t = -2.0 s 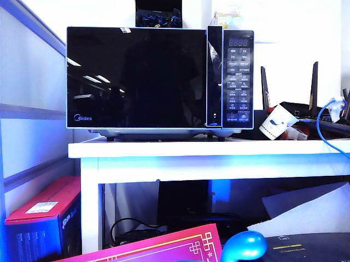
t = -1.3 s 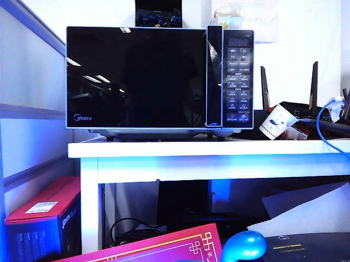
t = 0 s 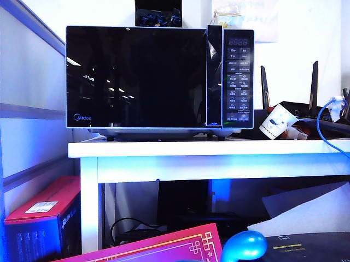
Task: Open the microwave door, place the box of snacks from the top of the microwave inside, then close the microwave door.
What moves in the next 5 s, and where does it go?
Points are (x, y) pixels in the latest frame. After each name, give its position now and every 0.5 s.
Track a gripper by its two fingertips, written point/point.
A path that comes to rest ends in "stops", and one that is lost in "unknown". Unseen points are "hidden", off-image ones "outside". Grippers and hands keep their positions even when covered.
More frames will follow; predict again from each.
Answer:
robot's right gripper: outside outside (215, 9)/(215, 9) (209, 29)/(209, 29) (197, 43)/(224, 45) (200, 56)/(226, 56) (203, 63)/(227, 64) (199, 64)/(223, 65) (198, 65)/(221, 66) (205, 64)/(228, 63) (207, 64)/(219, 64)

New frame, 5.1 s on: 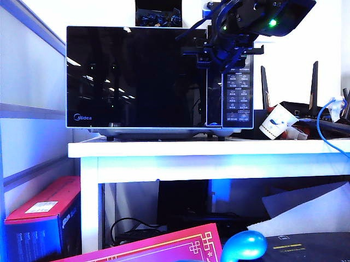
robot's right gripper: (207, 64)/(219, 64) (207, 63)/(219, 64) (204, 59)/(218, 60) (194, 37)/(216, 39) outside outside (229, 6)/(237, 21) (224, 6)/(228, 22) (224, 10)/(228, 27) (212, 14)/(216, 33) (215, 0)/(212, 25)

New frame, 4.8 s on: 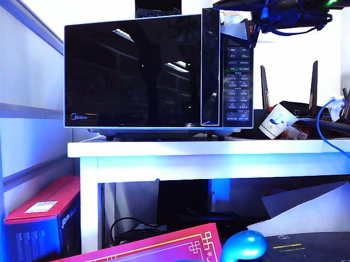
black microwave door: (143, 73) (142, 71) (141, 70) (135, 68) (134, 68) (136, 68) (142, 72) (143, 75) (143, 75) (143, 74) (142, 72)
clear and white snack box: (227, 21) (227, 21) (227, 21) (221, 21) (220, 21) (221, 21) (226, 21) stops
robot's right gripper: (213, 3)/(212, 27) outside/(212, 21) outside/(214, 10) outside/(203, 4) outside/(199, 4) outside outside outside/(230, 6) (228, 31)/(231, 47) (210, 23)/(212, 41) (214, 0)/(210, 25)

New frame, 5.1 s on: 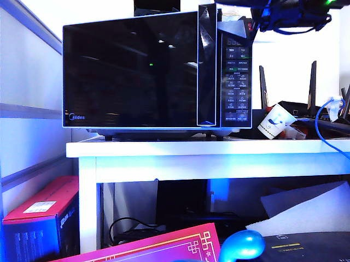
black microwave door: (142, 71) (137, 68) (130, 67) (123, 65) (114, 64) (106, 63) (86, 61) (32, 64) (18, 63) stops
clear and white snack box: (226, 21) (223, 21) (217, 21) (212, 21) (209, 21) (210, 21) (213, 20) (217, 20) stops
robot's right gripper: outside/(210, 23) outside/(207, 6) outside outside outside outside outside outside outside outside outside

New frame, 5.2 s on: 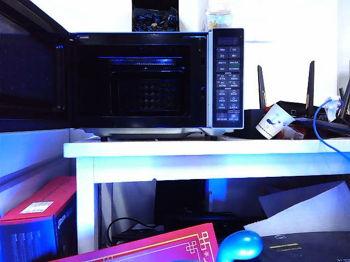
clear and white snack box: (218, 19) (216, 19) (214, 19) (216, 20) (218, 18) (219, 13) (220, 8) hidden (185, 1) (178, 9) (167, 30)
robot's right gripper: outside outside (199, 13)/(228, 15) (201, 26)/(230, 26) (205, 26)/(227, 26) (210, 5)/(233, 5) outside outside outside outside (164, 8)/(185, 19)

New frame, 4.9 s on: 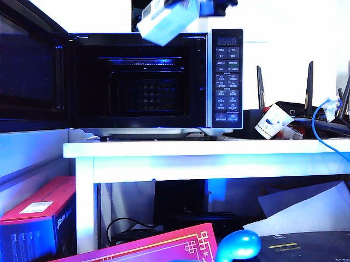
clear and white snack box: (168, 20) (161, 60) (150, 77) (146, 90) (145, 98) (146, 102) (147, 106) stops
robot's right gripper: (166, 1)/(187, 12) (156, 50)/(176, 58) (144, 73)/(166, 77) (141, 81)/(162, 84) (135, 96)/(156, 99) (139, 101)/(159, 103) (128, 90)/(156, 92) (128, 71)/(157, 73) (135, 88)/(157, 90) (127, 106)/(147, 107) (134, 104)/(153, 106)

